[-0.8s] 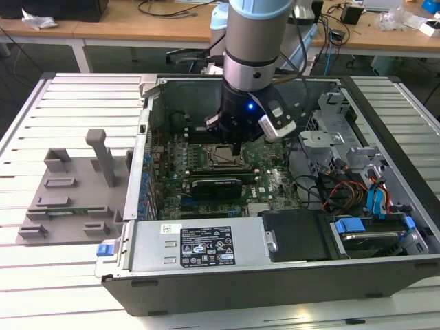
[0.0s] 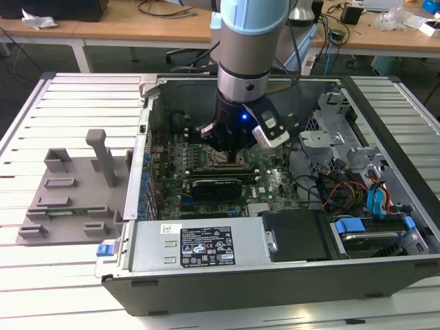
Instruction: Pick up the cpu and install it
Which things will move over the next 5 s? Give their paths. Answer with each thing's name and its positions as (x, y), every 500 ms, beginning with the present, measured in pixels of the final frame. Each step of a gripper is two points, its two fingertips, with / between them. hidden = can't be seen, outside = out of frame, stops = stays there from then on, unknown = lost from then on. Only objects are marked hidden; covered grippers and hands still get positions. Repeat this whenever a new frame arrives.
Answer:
gripper: (231, 160)/(231, 160) (227, 162)/(226, 162) (220, 167)/(220, 167) (214, 169)/(214, 169) (208, 169)/(208, 169) (207, 167)/(206, 167) (205, 167)/(205, 167) (206, 164)/(205, 164) (209, 157)/(209, 157) (217, 155)/(217, 155) (225, 155)/(225, 155)

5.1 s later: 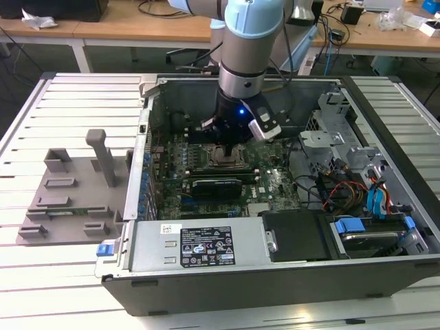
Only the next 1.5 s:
gripper: (226, 154)/(226, 154) (227, 154)/(227, 154) (228, 150)/(228, 150) (228, 146)/(228, 146)

